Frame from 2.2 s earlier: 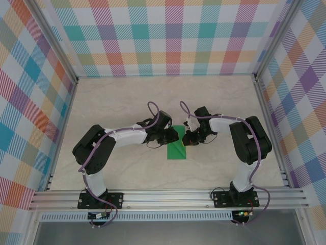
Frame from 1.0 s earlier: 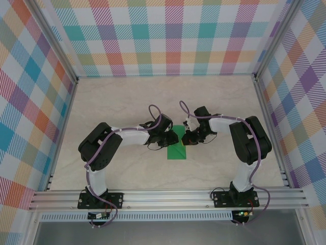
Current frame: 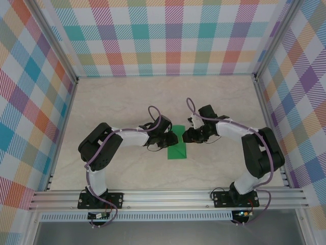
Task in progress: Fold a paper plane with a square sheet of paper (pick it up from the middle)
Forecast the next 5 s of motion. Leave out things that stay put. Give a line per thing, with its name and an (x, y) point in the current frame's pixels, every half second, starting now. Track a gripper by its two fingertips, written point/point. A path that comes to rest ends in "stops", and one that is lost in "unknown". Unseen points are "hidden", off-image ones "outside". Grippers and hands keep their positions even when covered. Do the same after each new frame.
robot's right gripper: (183, 141)/(187, 141) (180, 149)/(180, 149) (181, 152)/(181, 152) (183, 153)/(183, 153) (178, 152)/(180, 152) (181, 155)/(183, 155) (183, 157)/(185, 157) (188, 161)/(189, 162) (181, 150)/(183, 151) (183, 155)/(185, 156) (184, 155)/(185, 156)

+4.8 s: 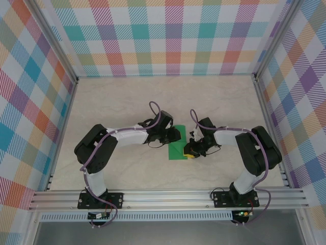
robot's left gripper: (177, 139)/(180, 138) (183, 148)/(184, 147) (181, 149)/(182, 149) (179, 147)/(180, 147) (177, 145)/(179, 145) (173, 142)/(175, 141) (166, 137)/(168, 136) (173, 135)/(175, 135) (174, 143)/(175, 142) stops

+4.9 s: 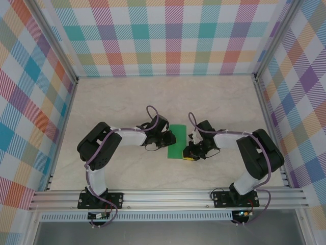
robot's left gripper: (173, 143)/(175, 142) (173, 143)/(175, 142) (173, 143)/(176, 142) (173, 143)/(175, 142) (172, 142)/(175, 142) (172, 142)/(175, 142) (172, 140)/(175, 139) (158, 130)/(164, 129) (142, 132)/(148, 129) (132, 134)/(139, 131) (156, 137)/(161, 136)
robot's right gripper: (183, 158)/(184, 159) (184, 147)/(189, 149) (183, 144)/(187, 146) (181, 144)/(185, 146) (181, 143)/(186, 146) (180, 143)/(184, 145) (180, 145)/(182, 146) (186, 139)/(186, 139) (202, 136)/(202, 136) (174, 145)/(179, 144) (187, 136)/(195, 138)

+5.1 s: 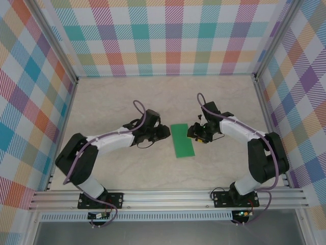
robot's left gripper: (165, 135)/(169, 134) (175, 133)/(178, 132) (173, 136)/(176, 135) (174, 136)/(176, 135) (174, 136)/(176, 135) (171, 138)/(178, 139) (181, 153)/(189, 160) (182, 151)/(186, 154) (184, 153)/(184, 153) stops
robot's right gripper: (188, 137)/(195, 140) (187, 138)/(193, 141) (187, 139)/(193, 142) (186, 141)/(190, 144) (186, 139)/(189, 141) (187, 140)/(187, 141) (186, 140)/(187, 141) (186, 140)/(187, 141) (187, 140)/(189, 142) (187, 132)/(189, 133) (182, 135)/(183, 136)

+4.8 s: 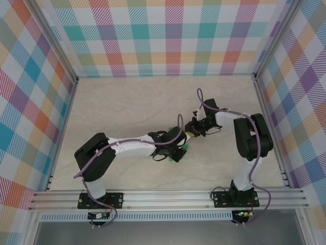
robot's left gripper: (181, 154)/(181, 154) (180, 152)/(180, 152) (175, 148)/(175, 148) (174, 151)/(174, 151) stops
robot's right gripper: (183, 133)/(185, 134) (181, 137)/(183, 137) (181, 137)/(183, 138) (181, 137)/(183, 138) (181, 137)/(183, 138) (181, 137)/(183, 138) (181, 137)/(183, 138) (181, 137)/(183, 138) (181, 137)/(183, 138) (185, 134)/(187, 135) (183, 142)/(184, 143)

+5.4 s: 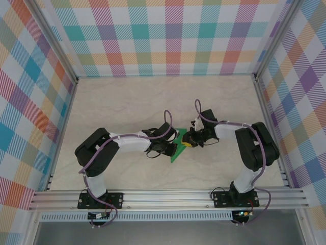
robot's left gripper: (173, 151)/(173, 151) (172, 151)/(173, 151) (172, 151)/(173, 151) (172, 151)/(172, 151) (172, 151)/(172, 151) (172, 151)/(172, 151) (172, 151)/(172, 151) (165, 148)/(170, 149) (176, 148)/(178, 148) (178, 152)/(180, 152) (176, 153)/(178, 153)
robot's right gripper: (181, 143)/(182, 143) (182, 144)/(183, 145) (183, 143)/(183, 143) (180, 148)/(180, 148) stops

